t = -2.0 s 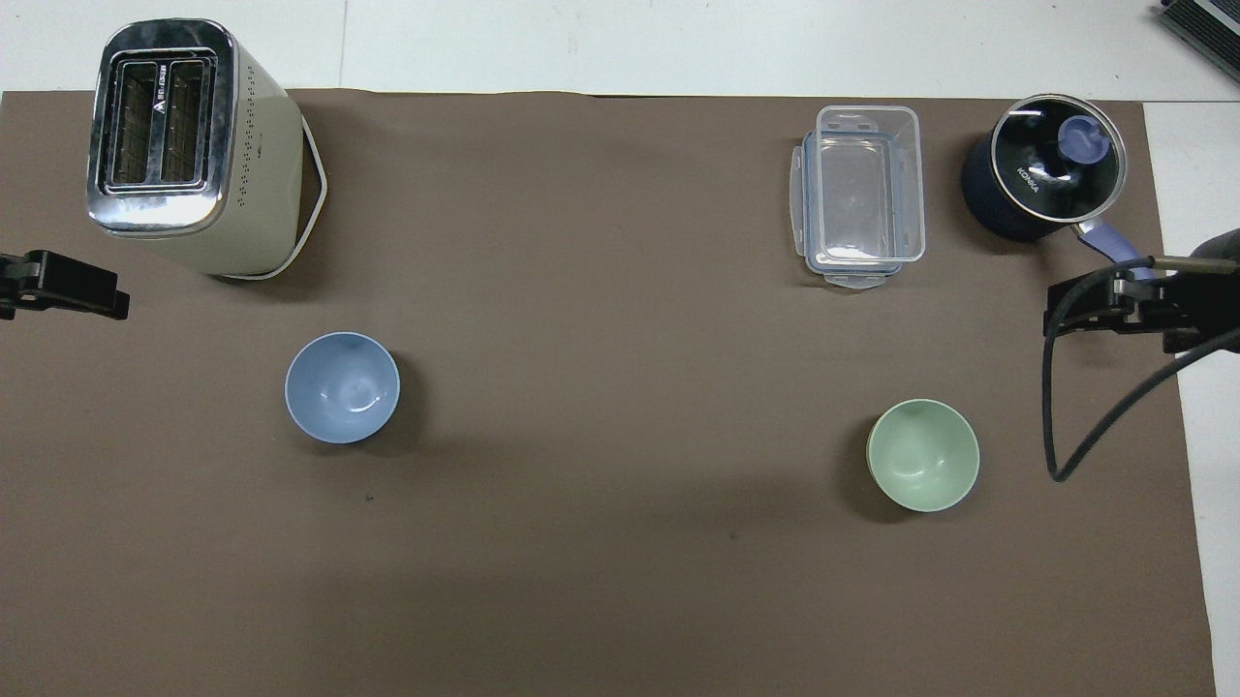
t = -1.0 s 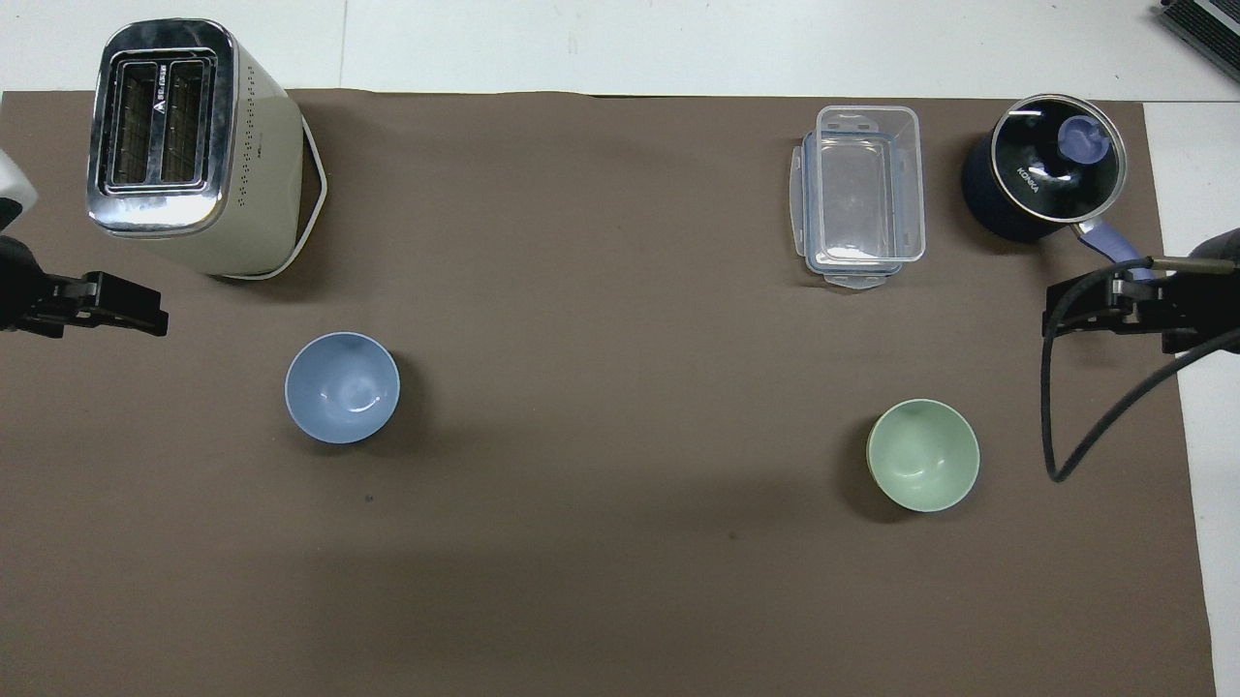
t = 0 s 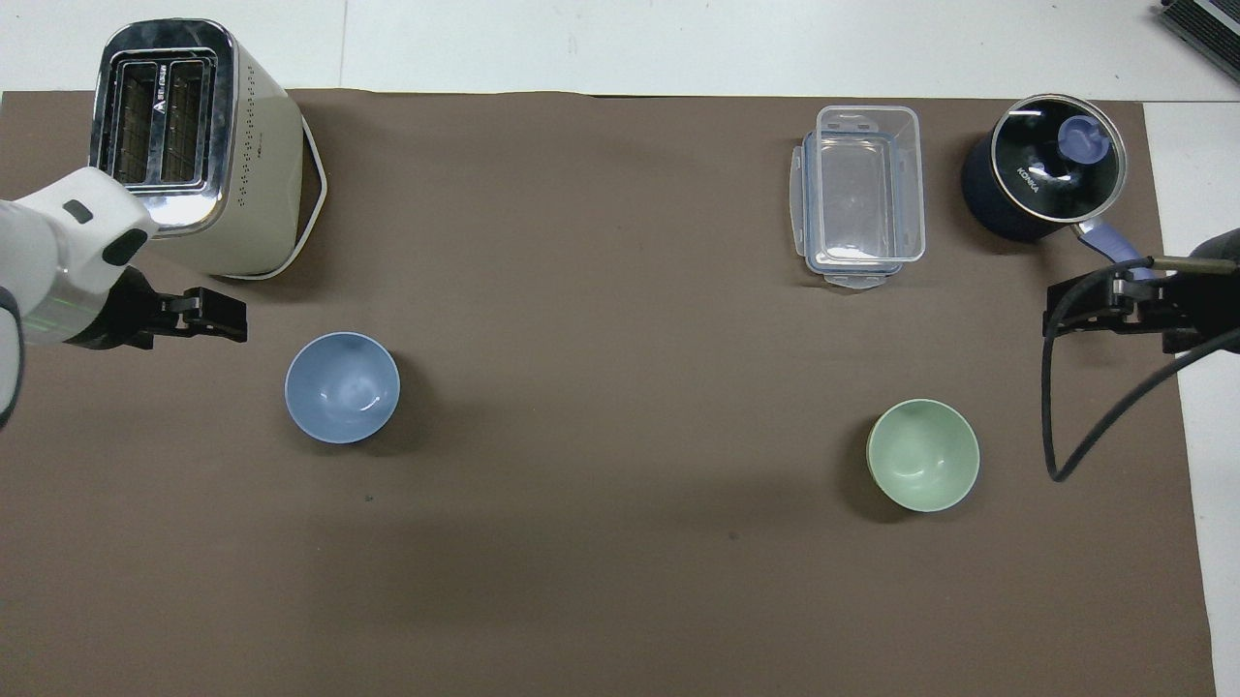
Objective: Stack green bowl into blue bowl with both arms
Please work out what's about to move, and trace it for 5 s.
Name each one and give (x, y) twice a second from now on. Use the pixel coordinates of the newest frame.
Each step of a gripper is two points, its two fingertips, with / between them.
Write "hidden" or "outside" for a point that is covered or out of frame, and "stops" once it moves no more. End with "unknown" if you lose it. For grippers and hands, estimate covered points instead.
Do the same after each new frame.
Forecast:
blue bowl: (343, 387) (343, 387) (343, 387) (339, 371) (349, 358) (409, 376) (510, 424) (543, 444) (566, 460) stops
robot's left gripper: (303, 348)/(225, 360) (328, 372)/(257, 385) (331, 387)/(283, 396) (303, 382)/(298, 382) (286, 363)/(281, 364) (369, 380)/(364, 380) (484, 433)/(480, 432) (534, 452)/(509, 451) (498, 395)/(427, 399) (338, 341)/(262, 342) (201, 306)/(112, 304)

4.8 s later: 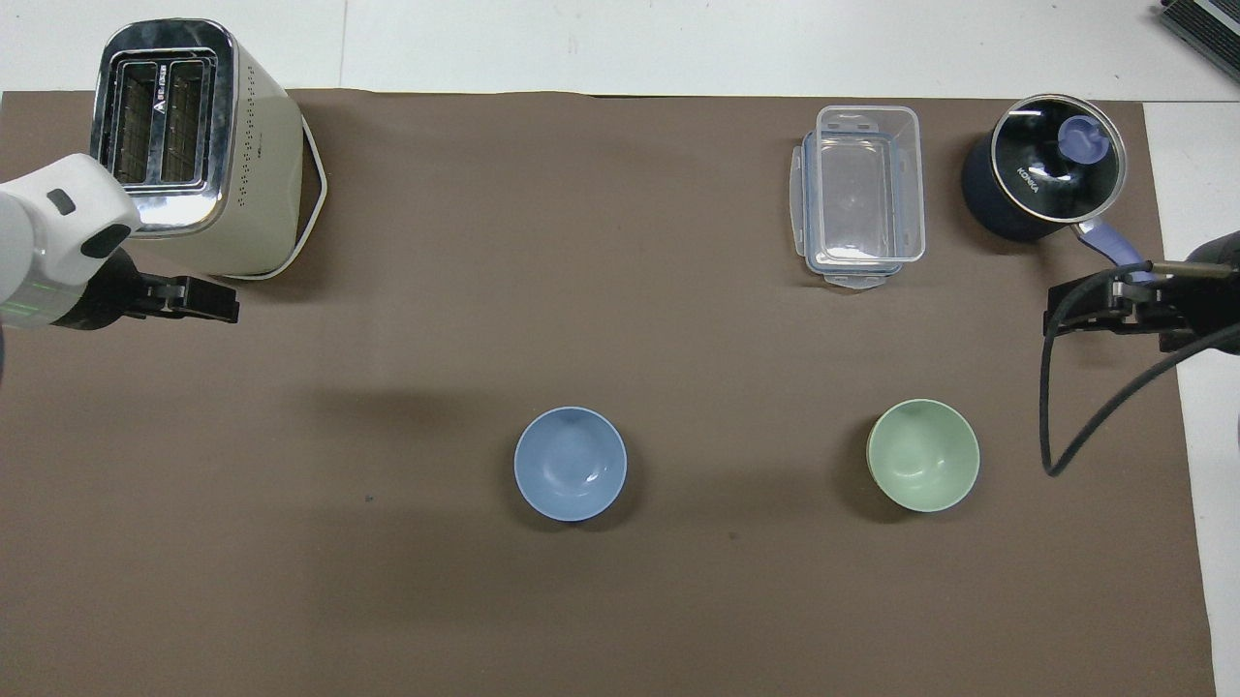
green bowl: (922, 455) (922, 455) (922, 455) (922, 455) (922, 455) (922, 455) (923, 452) (902, 448) (790, 463) (669, 478) (596, 483)
robot's left gripper: (231, 314)/(147, 312) (146, 297)/(47, 299) (123, 289)/(18, 301) stops
robot's right gripper: (1165, 338)/(1052, 324) (1129, 363)/(1032, 357) (1075, 407)/(992, 402) (1033, 442)/(960, 437) (1017, 456)/(947, 456) (1013, 460)/(948, 460) (980, 457)/(971, 457) (948, 447)/(946, 447) (835, 458)/(833, 458) (742, 482)/(739, 482) (648, 484)/(645, 484)

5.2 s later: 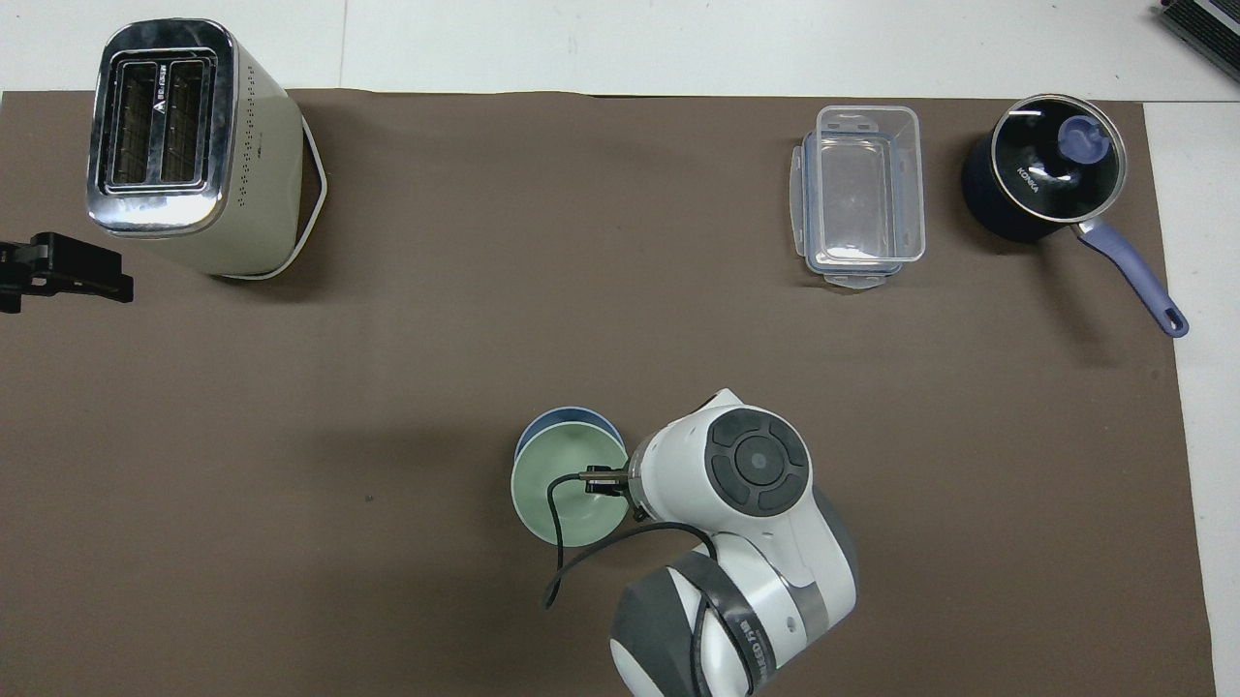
robot's right gripper: (636, 488)/(633, 488) (638, 481)/(635, 481) (633, 472)/(630, 472) (631, 472)/(629, 471) (637, 470)/(621, 469) (657, 454)/(602, 450) (816, 395)/(734, 381) (1042, 328)/(944, 308) (1175, 317)/(1057, 296) (1174, 321)/(1056, 303) (1176, 340)/(1059, 323)

